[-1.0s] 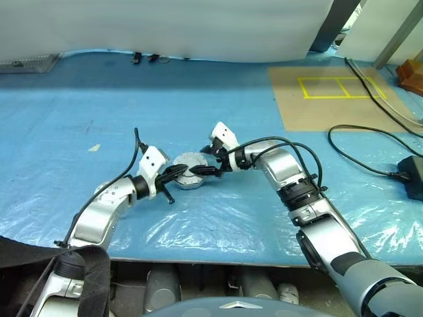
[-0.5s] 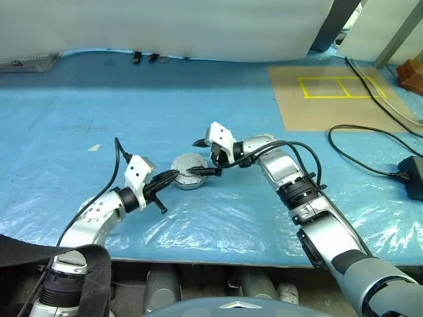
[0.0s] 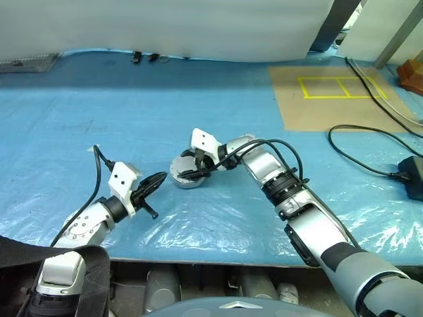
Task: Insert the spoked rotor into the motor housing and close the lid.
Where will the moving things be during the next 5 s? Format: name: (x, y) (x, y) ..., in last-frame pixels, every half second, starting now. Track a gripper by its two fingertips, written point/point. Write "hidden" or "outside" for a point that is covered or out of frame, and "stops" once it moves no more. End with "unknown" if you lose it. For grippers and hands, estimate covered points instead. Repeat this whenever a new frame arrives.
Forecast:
left gripper: (167, 173)/(165, 176) (161, 178)/(159, 181) (162, 174)/(160, 177) (164, 172)/(162, 175) (164, 171)/(162, 174) (178, 158)/(176, 162) (180, 166)/(177, 170) (181, 166)/(178, 170) (181, 166)/(178, 171) (182, 168)/(177, 173) (180, 169)/(175, 174)
right gripper: (178, 176)/(181, 155) (176, 176)/(180, 155) (175, 176)/(179, 155) (173, 176)/(178, 157) (176, 177)/(178, 156) (172, 175)/(177, 155) (172, 174)/(178, 155) (175, 175)/(181, 151) (179, 174)/(187, 154) (185, 174)/(193, 161) (186, 174)/(196, 169)

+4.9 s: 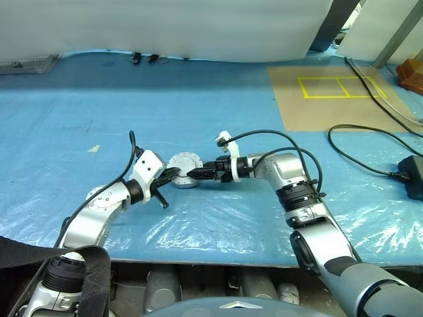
round silver motor housing: (185, 170) (181, 170) (176, 169) (167, 156) (155, 139) (149, 137) (143, 138) (141, 138) (134, 138) (117, 142) (99, 146)
left gripper: (180, 169)/(176, 174) (177, 167)/(172, 172) (172, 163)/(168, 168) (153, 157)/(150, 162) (132, 149)/(132, 154) (135, 137)/(137, 145) (142, 131)/(141, 142) (142, 128)/(141, 139) (135, 128)/(134, 140) (117, 133)/(117, 144) (98, 137)/(100, 148)
right gripper: (186, 174)/(196, 168) (186, 173)/(193, 172) (184, 172)/(189, 174) (176, 161)/(182, 164) (166, 146)/(172, 151) (161, 144)/(167, 150) (156, 144)/(162, 151) (155, 141)/(162, 149) (153, 134)/(159, 142) (144, 125)/(152, 134) (135, 117)/(144, 125)

